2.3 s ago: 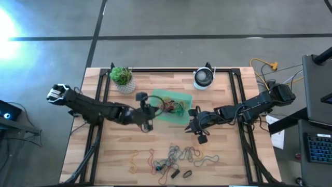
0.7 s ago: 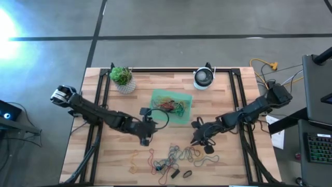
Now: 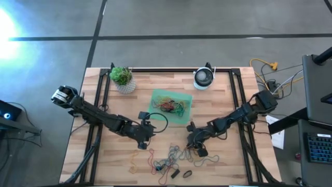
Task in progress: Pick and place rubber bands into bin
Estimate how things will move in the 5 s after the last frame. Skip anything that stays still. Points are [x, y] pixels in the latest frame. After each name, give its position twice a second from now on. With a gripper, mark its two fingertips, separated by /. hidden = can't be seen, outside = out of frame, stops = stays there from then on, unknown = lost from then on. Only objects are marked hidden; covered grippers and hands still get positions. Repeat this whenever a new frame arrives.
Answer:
black rubber band: [191, 152] [191, 152] [192, 153] [192, 153] [192, 153] [192, 153] [192, 153] [191, 151] [190, 148] [187, 129] [180, 111]
robot's right gripper: [188, 148]/[187, 147] [192, 151]/[191, 149] [194, 149]/[194, 147] [195, 150]/[193, 146] [194, 152]/[192, 147] [193, 154]/[191, 149] [193, 151]/[191, 147] [192, 148]/[192, 148] [193, 143]/[193, 143] [188, 126]/[188, 126] [183, 107]/[183, 107]

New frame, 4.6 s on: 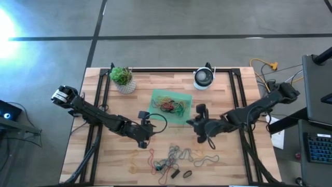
black rubber band: [186, 125] [178, 108] [174, 106] stops
robot's right gripper: [187, 121]/[187, 121] [182, 105]/[182, 105] [179, 102]/[179, 102] [178, 106]/[178, 103] [178, 109]/[178, 105] [191, 131]/[191, 127] [195, 153]/[194, 149] [194, 158]/[193, 155] [194, 160]/[194, 158] [194, 158]/[194, 158] [196, 153]/[196, 153]

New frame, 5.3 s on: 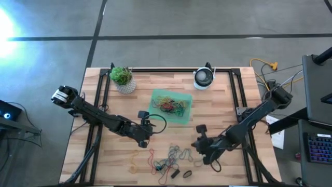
yellow rubber band: [194, 148] [185, 121] [180, 107] [178, 106] [177, 107] stops
robot's left gripper: [156, 126]/[156, 131] [156, 126]/[156, 131] [156, 126]/[155, 131] [156, 126]/[155, 131] [156, 126]/[155, 131] [157, 128]/[157, 133] [144, 142]/[143, 147] [136, 149]/[138, 154] [133, 153]/[134, 158] [132, 153]/[134, 157] [133, 153]/[133, 153]
robot's right gripper: [192, 144]/[192, 144] [185, 118]/[185, 118] [183, 102]/[183, 102] [181, 100]/[181, 100] [181, 105]/[181, 104] [180, 108]/[181, 104] [181, 124]/[181, 120] [183, 131]/[182, 129] stops

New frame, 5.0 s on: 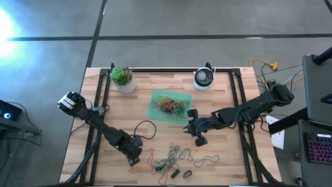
robot's left gripper: [133, 153]/[133, 153] [139, 148]/[139, 148] [147, 143]/[147, 144] [141, 147]/[141, 147] [140, 146]/[140, 147] [139, 142]/[140, 147] [140, 144]/[141, 148] [139, 146]/[141, 150] [138, 145]/[139, 148] [139, 146]/[139, 146] [141, 142]/[141, 142]

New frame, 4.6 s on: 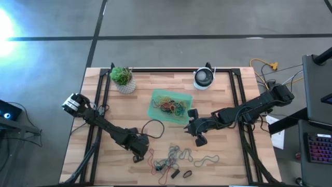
yellow rubber band: [133, 162] [135, 157] [148, 135] [161, 114] [166, 104] stops
robot's left gripper: [139, 146]/[139, 146] [142, 140]/[142, 140] [148, 131]/[148, 131] [159, 108]/[159, 108] [161, 93]/[161, 93] [159, 92]/[159, 92] [159, 94]/[160, 97] [156, 115]/[156, 119] [155, 131]/[155, 134] [154, 128]/[154, 132] [154, 128]/[154, 131]
robot's right gripper: [185, 131]/[185, 129] [185, 131]/[185, 129] [185, 131]/[185, 129] [185, 131]/[185, 129] [185, 131]/[185, 129] [185, 131]/[185, 129] [186, 131]/[185, 129] [188, 131]/[188, 129] [186, 149]/[185, 147] [179, 155]/[178, 153] [178, 154]/[177, 152]

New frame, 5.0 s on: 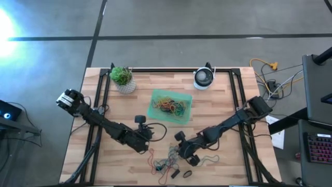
grey rubber band: [174, 153] [174, 153] [174, 153] [174, 153] [174, 153] [175, 153] [175, 151] [175, 142] [177, 122] [177, 112] [176, 108]
robot's right gripper: [178, 154]/[177, 152] [178, 152]/[177, 150] [179, 152]/[178, 150] [179, 151]/[179, 149] [180, 150]/[179, 148] [180, 151]/[180, 151] [180, 148]/[180, 148] [179, 135]/[179, 135] [179, 117]/[179, 117] [178, 103]/[178, 103] [177, 108]/[178, 105]

